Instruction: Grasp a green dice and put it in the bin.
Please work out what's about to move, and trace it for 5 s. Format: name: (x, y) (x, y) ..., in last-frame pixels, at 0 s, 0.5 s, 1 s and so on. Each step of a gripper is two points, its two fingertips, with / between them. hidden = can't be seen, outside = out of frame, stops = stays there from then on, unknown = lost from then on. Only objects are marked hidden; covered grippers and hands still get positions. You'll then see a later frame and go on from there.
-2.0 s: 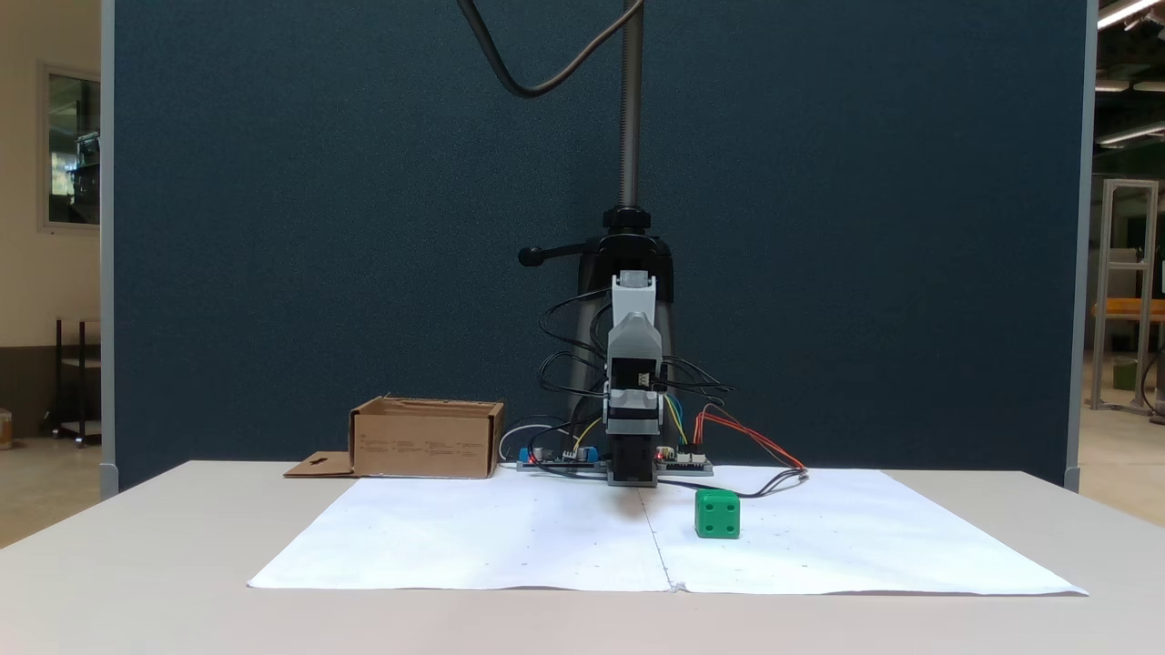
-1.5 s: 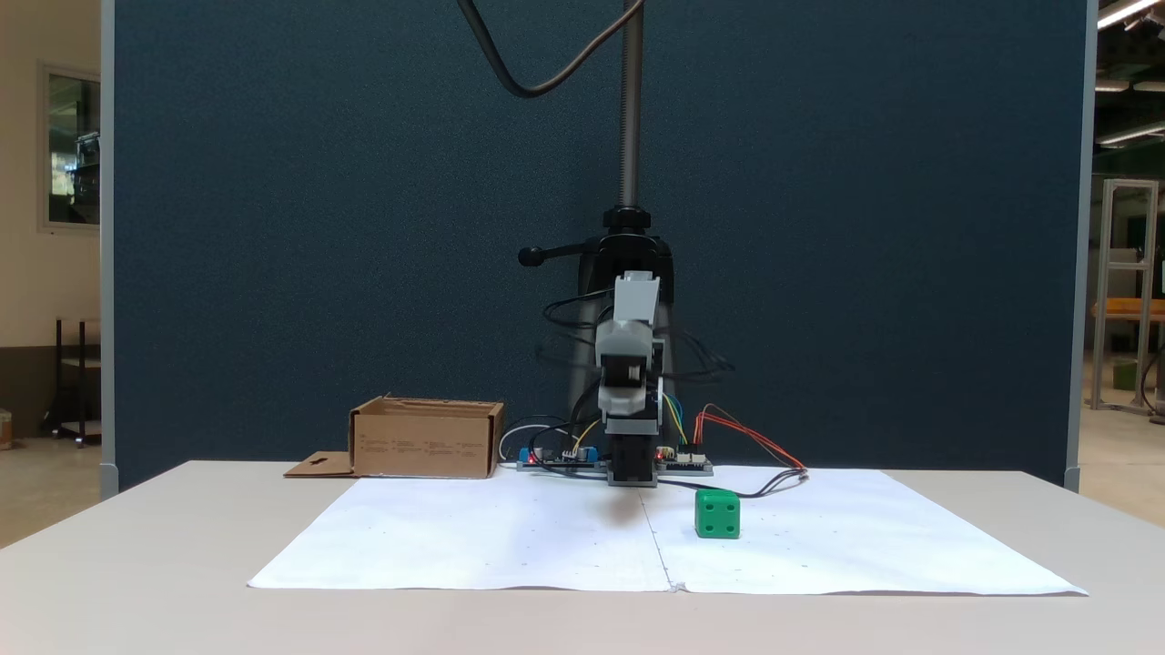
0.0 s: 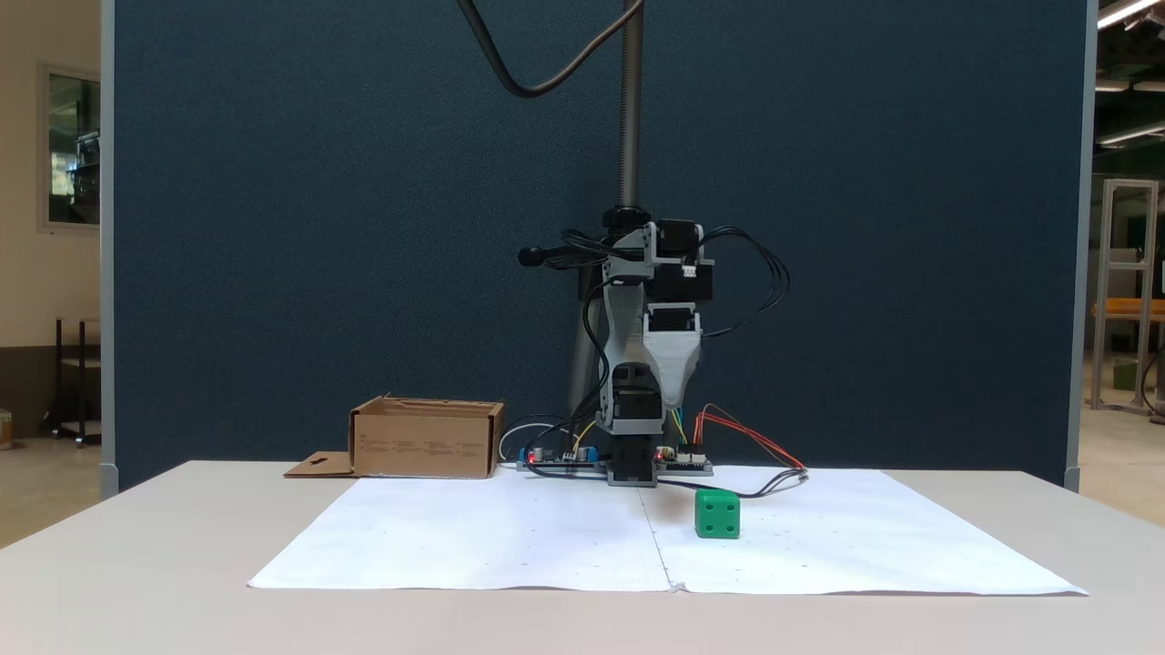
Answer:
green dice: (717, 513) (717, 513) (717, 513) (717, 513) (717, 513) (717, 513) (717, 513) (717, 513) (712, 494) (697, 453) (639, 389)
gray robot gripper: (673, 406)/(668, 404) (702, 437)/(692, 433) (714, 455)/(700, 450) (713, 466)/(698, 459) (710, 475)/(695, 466) (714, 507)/(702, 494) (715, 527)/(706, 510) (715, 536)/(707, 517) (710, 518)/(703, 502) (691, 475)/(688, 464) (624, 405)/(632, 404)

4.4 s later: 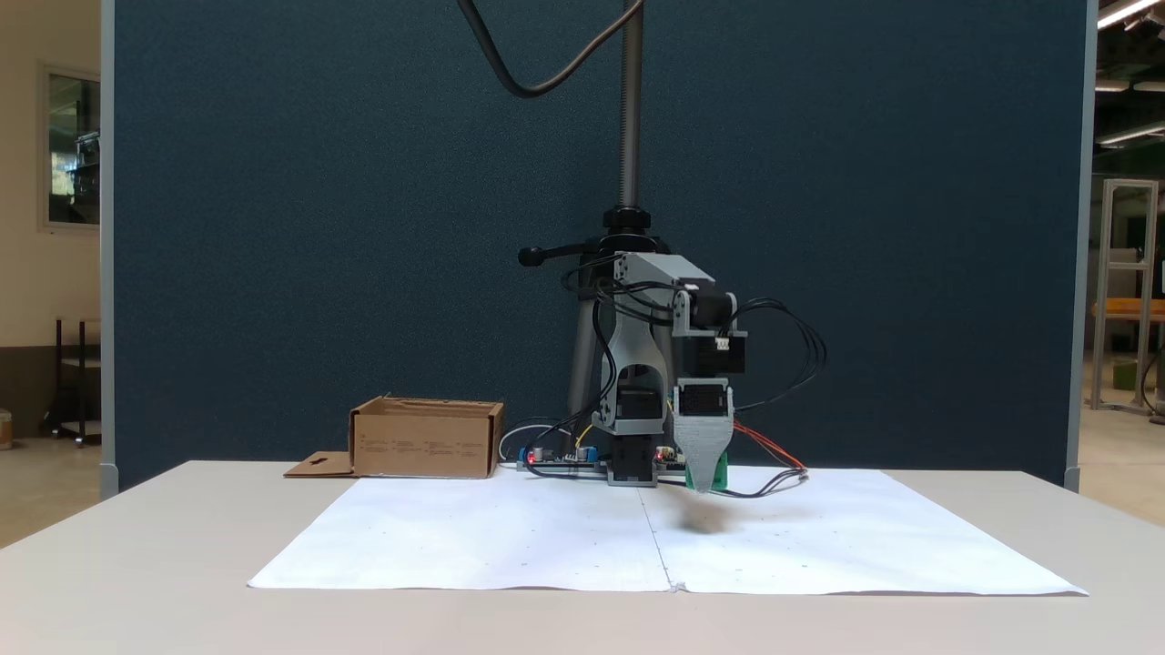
green dice: (706, 468) (659, 393) (557, 373) (471, 360) (450, 378) (437, 386) hidden hidden hidden hidden hidden
gray robot gripper: (703, 491)/(697, 479) (646, 409)/(650, 408) (533, 386)/(560, 391) (440, 371)/(485, 381) (428, 391)/(470, 397) (413, 395)/(457, 402) (375, 365)/(417, 391) (336, 334)/(378, 379) (341, 270)/(376, 337) (451, 266)/(477, 346) (548, 304)/(563, 381)

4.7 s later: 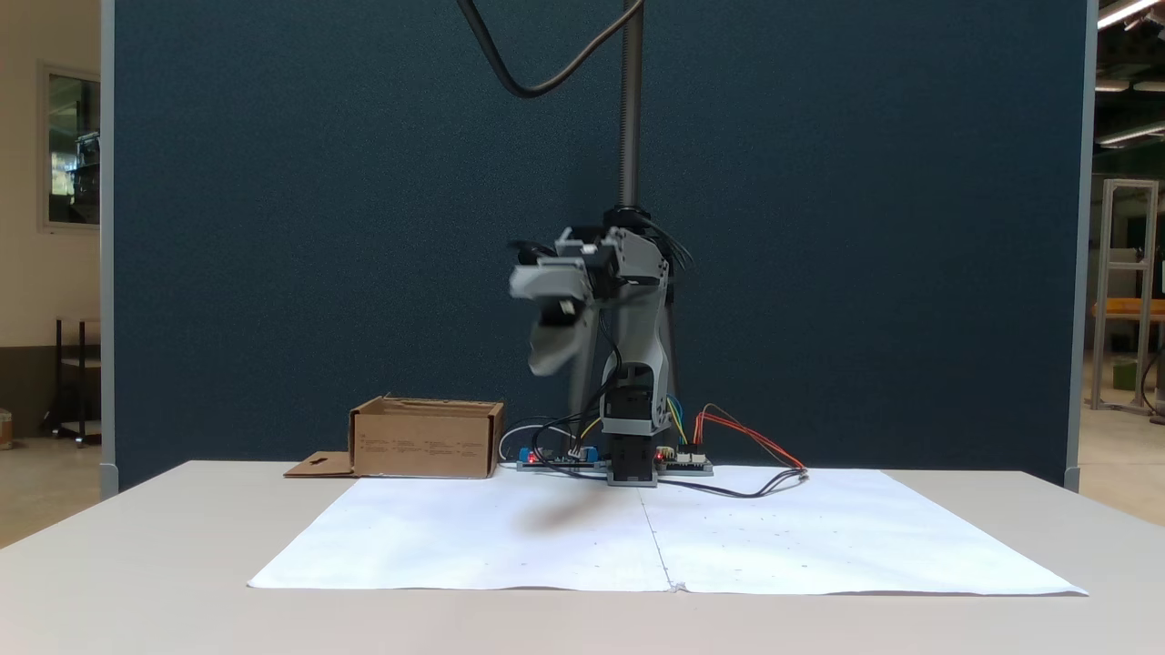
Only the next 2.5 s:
gray robot gripper: (515, 287)/(537, 369) (570, 315)/(581, 389) (624, 342)/(625, 409) (642, 381)/(640, 447) (641, 356)/(640, 427) (643, 311)/(641, 386)

